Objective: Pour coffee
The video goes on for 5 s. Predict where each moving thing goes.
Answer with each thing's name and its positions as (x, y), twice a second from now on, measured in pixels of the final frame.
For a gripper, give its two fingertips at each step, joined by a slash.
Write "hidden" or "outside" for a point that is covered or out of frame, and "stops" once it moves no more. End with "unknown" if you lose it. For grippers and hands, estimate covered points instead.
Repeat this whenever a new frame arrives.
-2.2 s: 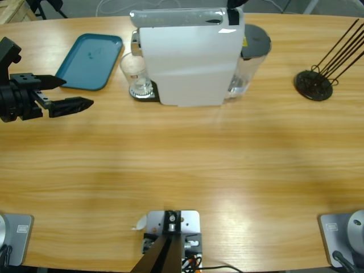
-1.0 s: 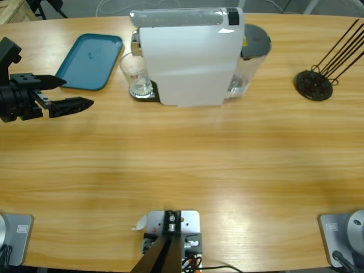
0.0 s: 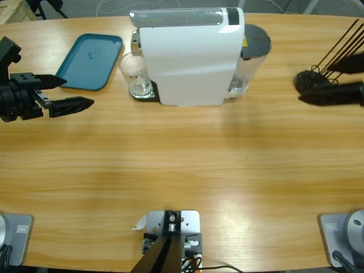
left gripper: (67, 81)/(94, 101) (67, 87)/(94, 107) (69, 92)/(95, 113) (69, 96)/(95, 117) (69, 96)/(95, 117) (69, 96)/(95, 118) (69, 96)/(95, 117) (67, 93)/(93, 115) (67, 93)/(93, 115) (68, 94)/(94, 116) (77, 74)/(104, 95)
right gripper: (327, 69)/(298, 98) (331, 98)/(304, 130) (322, 103)/(293, 141) stops

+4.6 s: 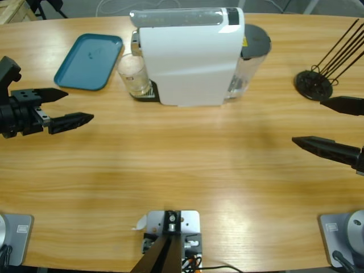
clear glass cup: (134, 75) (134, 75) (134, 75) (134, 75) (134, 75) (135, 75) (132, 74) (108, 68) (75, 57) (71, 55) (75, 57)
left gripper: (68, 94)/(94, 116) (80, 70)/(108, 90) (110, 53)/(137, 71) (115, 63)/(141, 80) (120, 65)/(145, 81) (128, 62)/(150, 78) (127, 65)/(146, 78) (105, 62)/(125, 73) (72, 49)/(91, 57) (67, 46)/(86, 53) (68, 46)/(89, 54)
right gripper: (320, 102)/(292, 139) (320, 102)/(292, 139) (326, 100)/(297, 138) (326, 100)/(297, 138) (326, 102)/(297, 140) (326, 101)/(297, 139) (326, 101)/(297, 138) (327, 100)/(298, 138) (329, 99)/(300, 138) stops

